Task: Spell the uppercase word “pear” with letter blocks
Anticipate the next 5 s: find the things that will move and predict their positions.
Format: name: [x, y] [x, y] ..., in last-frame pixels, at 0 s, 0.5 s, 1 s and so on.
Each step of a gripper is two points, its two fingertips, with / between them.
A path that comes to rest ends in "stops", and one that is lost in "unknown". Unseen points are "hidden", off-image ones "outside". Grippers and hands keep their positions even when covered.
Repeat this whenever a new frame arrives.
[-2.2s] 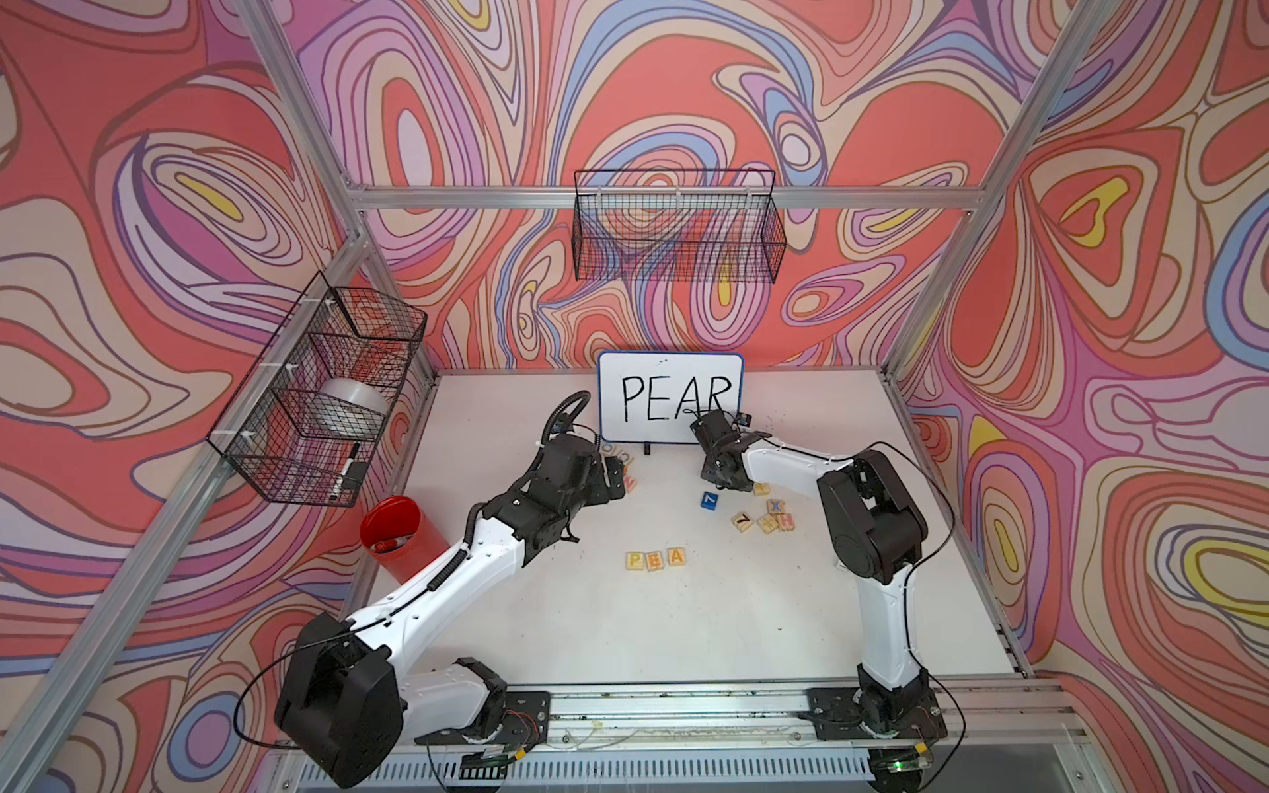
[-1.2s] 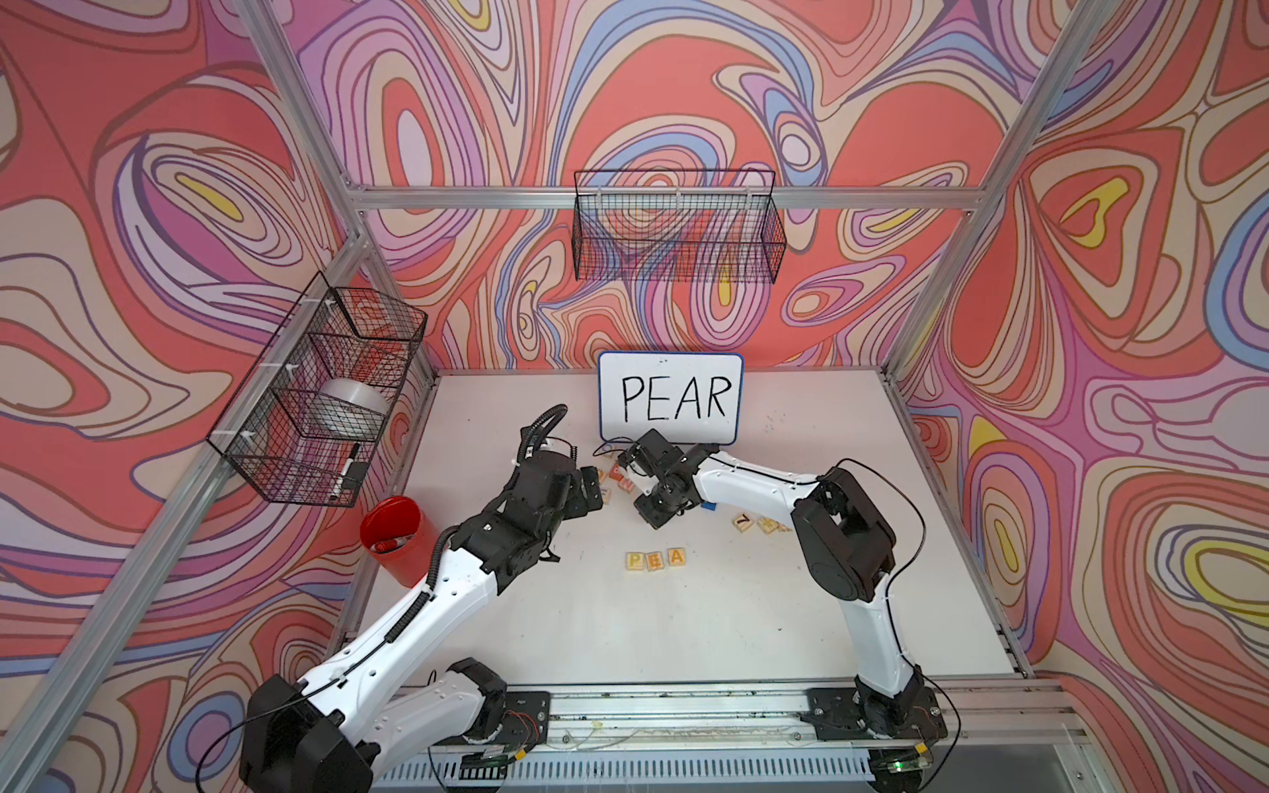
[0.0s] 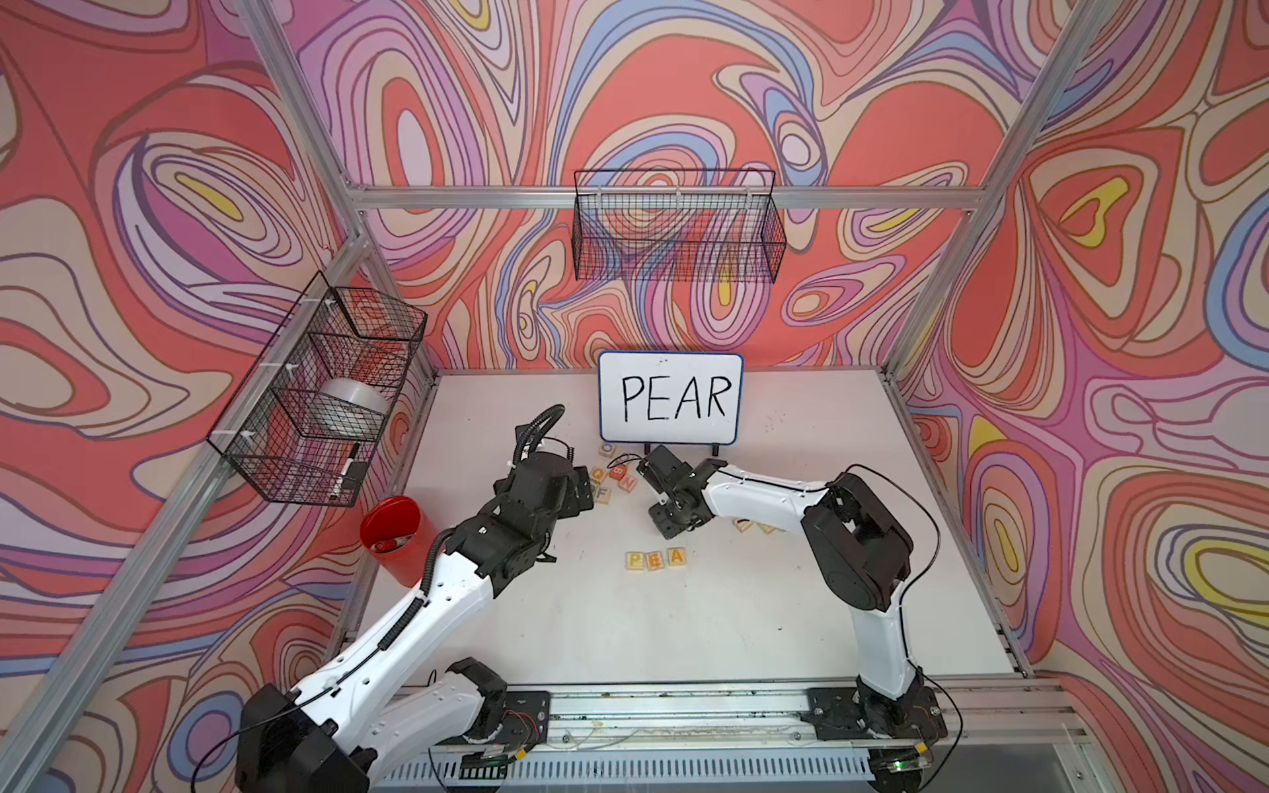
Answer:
robot's left gripper: [526, 480]/[580, 471] [526, 480]/[580, 471] [526, 480]/[581, 471] [529, 480]/[582, 472] [538, 484]/[591, 477] [557, 496]/[608, 492] [561, 508]/[611, 504] [559, 509]/[609, 505] stops
robot's right gripper: [664, 524]/[680, 513] [674, 523]/[694, 514] [659, 505]/[683, 504] [666, 507]/[684, 507] [673, 505]/[686, 505] [693, 532]/[707, 530] [688, 551]/[701, 548] [684, 558]/[697, 554] [678, 560]/[691, 556] stops

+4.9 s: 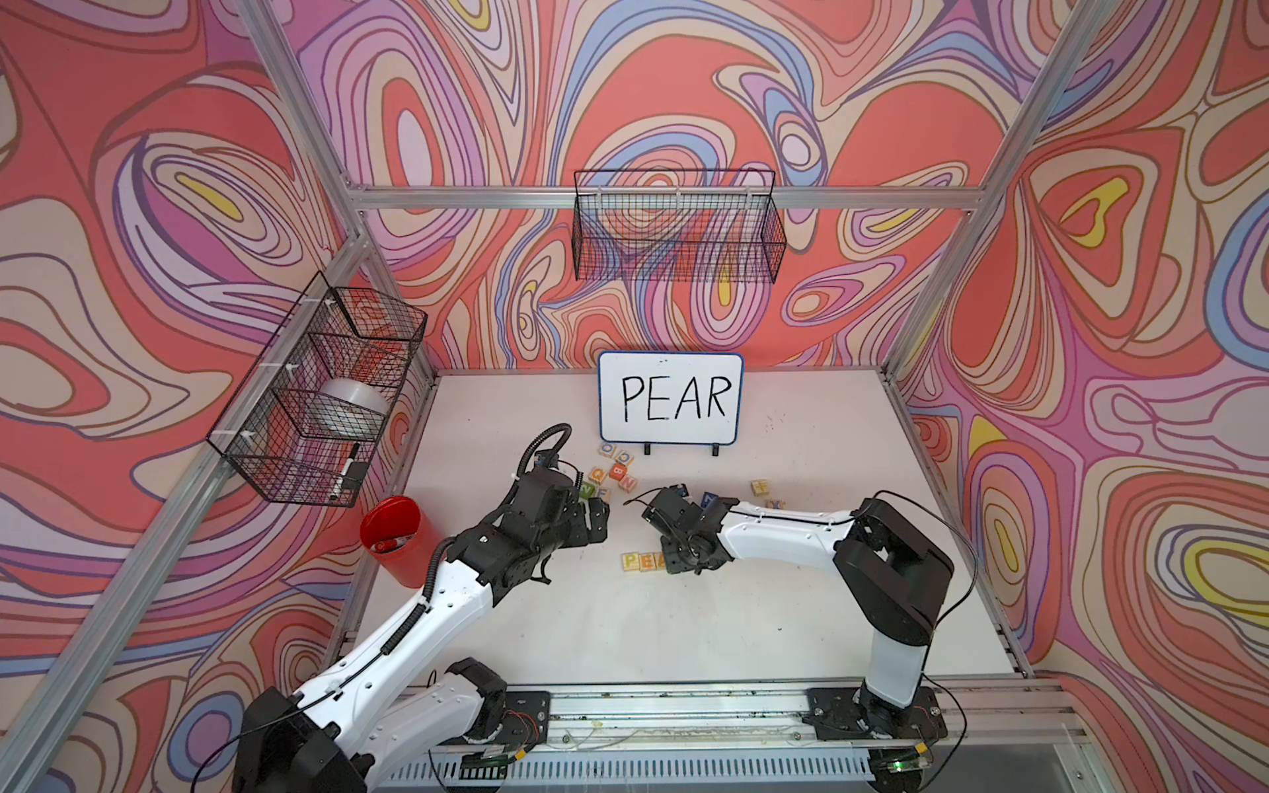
robot's left gripper: [553, 515]/[603, 510] [553, 516]/[603, 510] [554, 521]/[604, 515] [554, 523]/[604, 517] [554, 524]/[604, 518] [555, 525]/[605, 520] [555, 525]/[605, 520] [584, 534]/[630, 530] [614, 546]/[657, 539] [628, 548]/[670, 538] [631, 551]/[673, 541]
robot's right gripper: [673, 558]/[694, 553] [681, 538]/[712, 532] [687, 542]/[725, 534] [692, 545]/[731, 537] stops

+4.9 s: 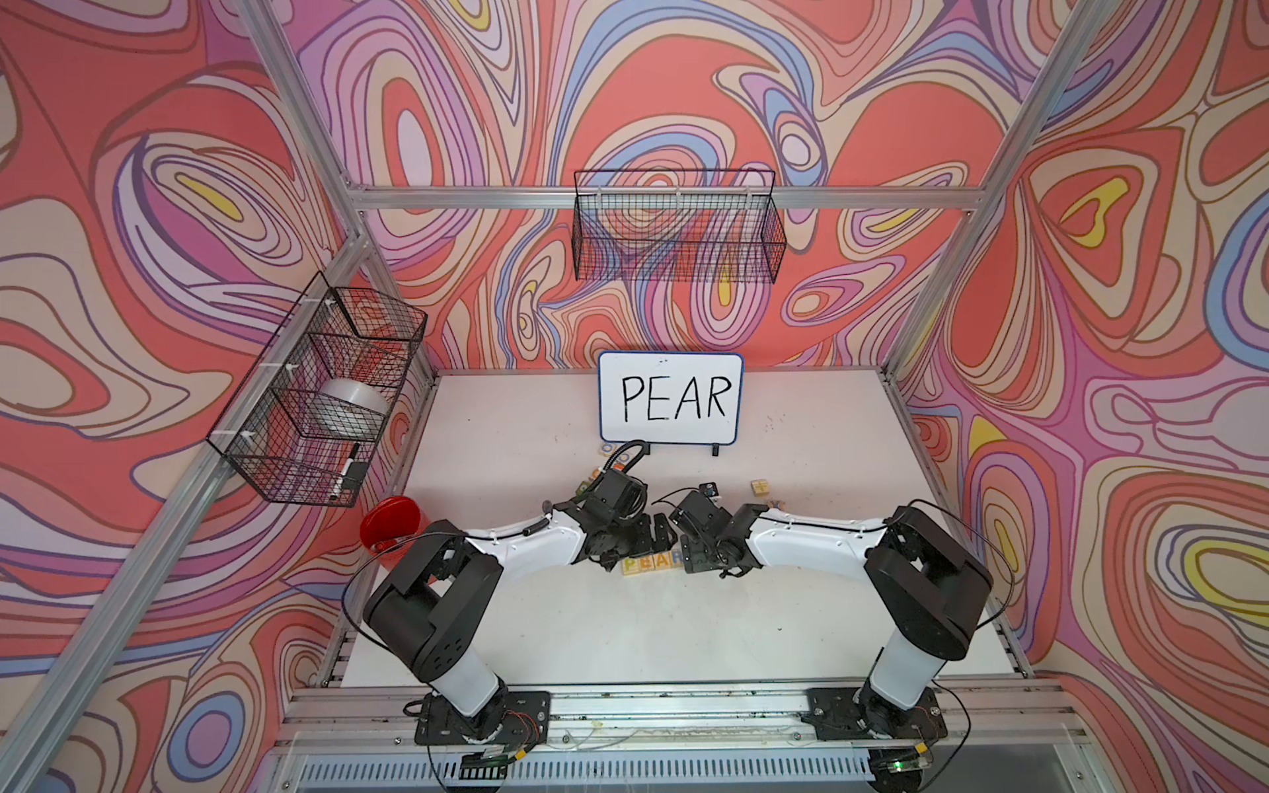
robot's left gripper: [631, 551]/[673, 541] [622, 527]/[666, 519] [558, 488]/[610, 483] [481, 473]/[534, 463] [468, 496]/[518, 488] [479, 487]/[528, 481] stops
robot's right gripper: [692, 554]/[731, 547] [692, 551]/[732, 545] [711, 503]/[756, 503] [780, 442]/[829, 455] [829, 450]/[879, 470] [837, 464]/[886, 482] [818, 455]/[866, 467] [810, 457]/[857, 465] stops

